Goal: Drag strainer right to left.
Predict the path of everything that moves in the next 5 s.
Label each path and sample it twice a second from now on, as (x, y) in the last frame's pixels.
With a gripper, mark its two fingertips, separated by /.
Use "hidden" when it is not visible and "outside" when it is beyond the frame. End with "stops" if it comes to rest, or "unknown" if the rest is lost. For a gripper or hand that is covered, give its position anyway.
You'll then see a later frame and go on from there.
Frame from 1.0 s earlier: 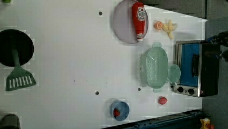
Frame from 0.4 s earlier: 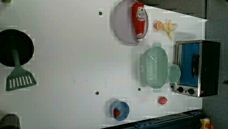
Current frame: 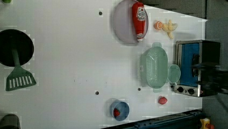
green oval strainer: (154, 68) (154, 68) (154, 68) (153, 68) (148, 67) (140, 67) (133, 66) (125, 66) (114, 67) (103, 69) (92, 70)
black robot gripper: (191, 67)/(198, 83) (151, 69)/(157, 83) (146, 60)/(147, 74) (145, 61)/(146, 75) (140, 60)/(141, 75) (132, 60)/(133, 75) (125, 58)/(125, 74) (116, 58)/(117, 74) (104, 59)/(105, 76) (92, 60)/(94, 78) (82, 62)/(84, 78)

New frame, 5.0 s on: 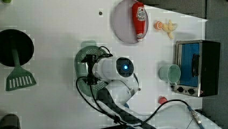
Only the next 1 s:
black robot gripper: (81, 62)/(83, 78) (75, 60)/(76, 77) (79, 62)/(81, 79)

